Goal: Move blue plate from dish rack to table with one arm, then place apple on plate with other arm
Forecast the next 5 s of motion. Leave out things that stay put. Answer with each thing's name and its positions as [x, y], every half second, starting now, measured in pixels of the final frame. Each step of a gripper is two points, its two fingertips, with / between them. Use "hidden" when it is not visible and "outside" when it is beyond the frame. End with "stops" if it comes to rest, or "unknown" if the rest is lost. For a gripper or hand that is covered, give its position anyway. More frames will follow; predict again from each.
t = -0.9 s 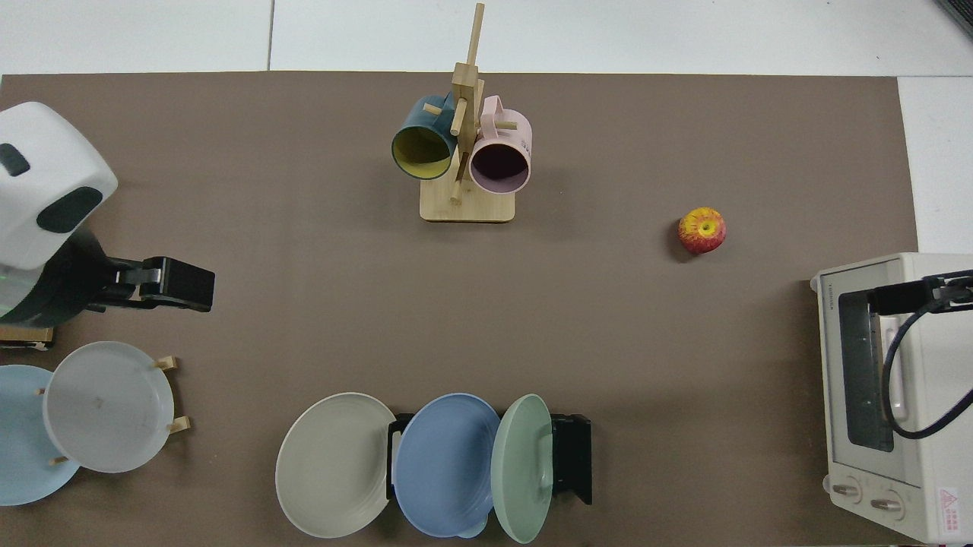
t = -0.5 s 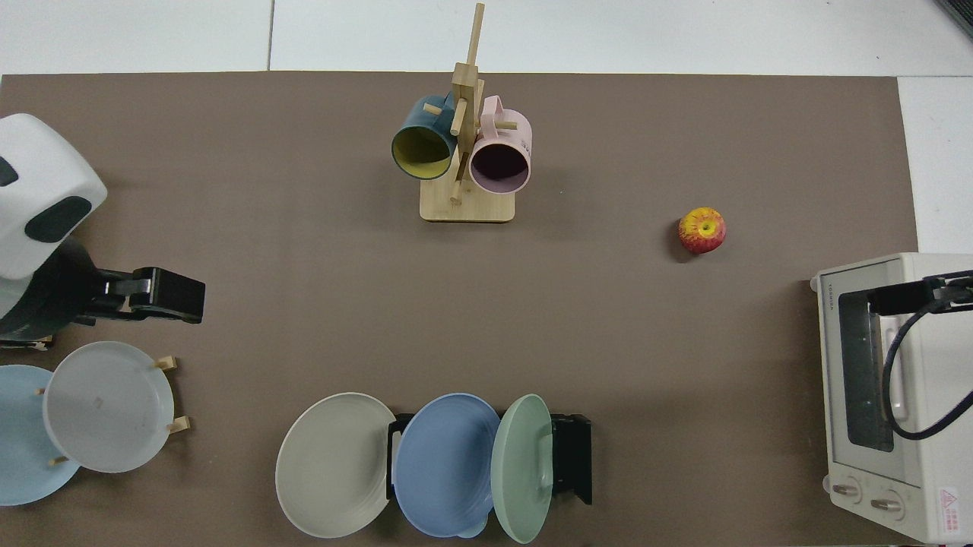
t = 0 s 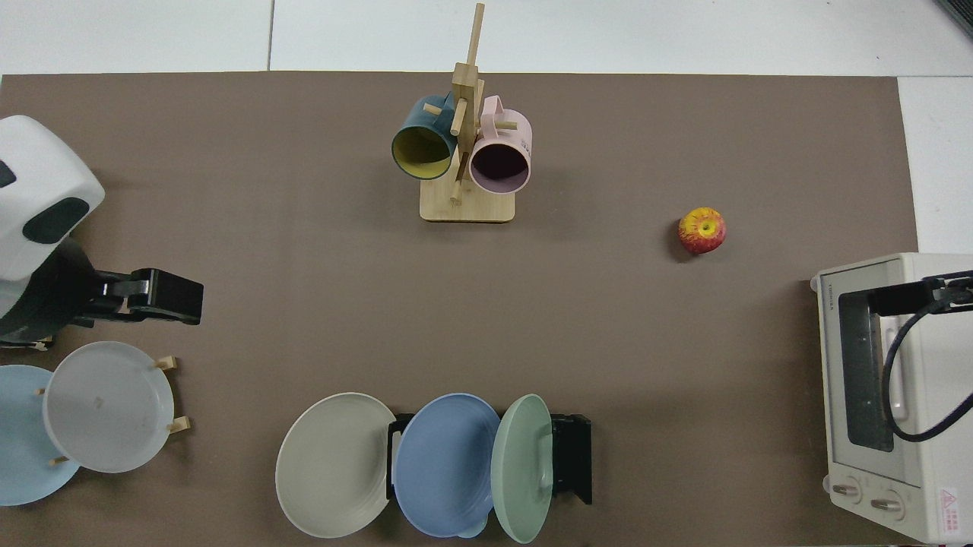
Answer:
blue plate: [448, 465] [448, 465] [448, 465] [448, 465] [448, 465] [448, 465] [426, 429] [402, 365] [405, 308] [428, 309] [439, 317]
robot's left gripper: [194, 314]/[93, 318] [211, 348]/[112, 349] [335, 421]/[252, 408] [417, 449]/[352, 436] [428, 465]/[373, 454] [419, 474]/[393, 468] [410, 464]/[402, 462] [348, 387]/[340, 387] [369, 313]/[362, 314] [384, 318]/[378, 318] [400, 325]/[389, 326]
robot's right gripper: [960, 293]/[878, 304] [967, 302]/[884, 311] [907, 294]/[831, 305] [798, 254]/[738, 262] [746, 238]/[693, 247] [734, 231]/[683, 240] [727, 222]/[676, 232] [729, 214]/[677, 224] [719, 216]/[668, 224] [711, 218]/[674, 224] [718, 199]/[679, 206]

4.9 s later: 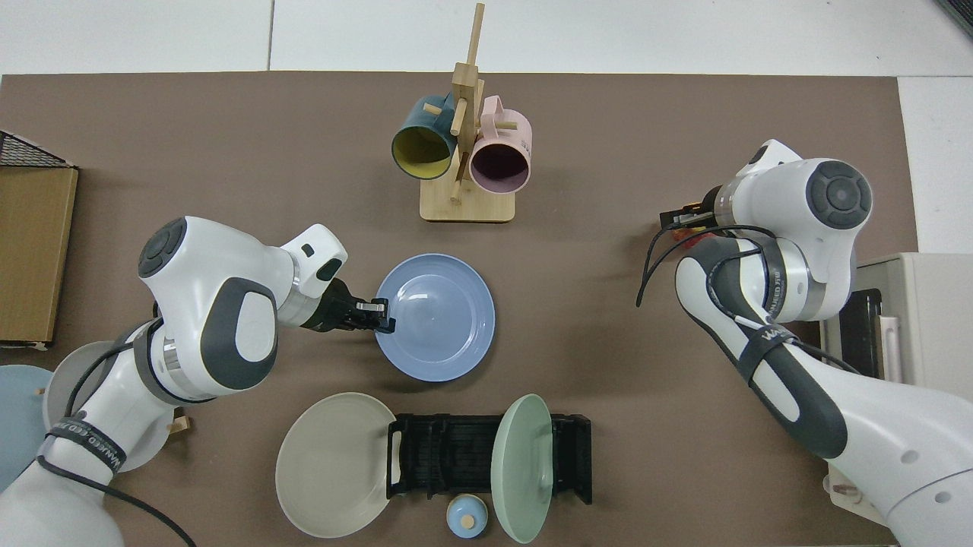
red and yellow apple: [701, 231] [739, 222] [694, 255] [542, 312] hidden hidden hidden hidden [452, 349] stops
robot's left gripper: [396, 326]/[390, 327] [395, 307]/[356, 306] [343, 311]/[285, 303] [295, 332]/[215, 321] [274, 321]/[192, 314] [243, 312]/[160, 302] [231, 277]/[146, 260] [251, 283]/[167, 263] [247, 283]/[163, 263] [241, 281]/[156, 262] [233, 278]/[146, 262]
robot's right gripper: [709, 206]/[671, 213] [773, 209]/[730, 217] [701, 243]/[658, 251] [560, 295]/[515, 296] [466, 336]/[425, 334] [471, 331]/[431, 329] [473, 333]/[433, 331] [481, 334]/[426, 330] [547, 285]/[487, 278] [755, 267]/[685, 272] [899, 274]/[827, 285]

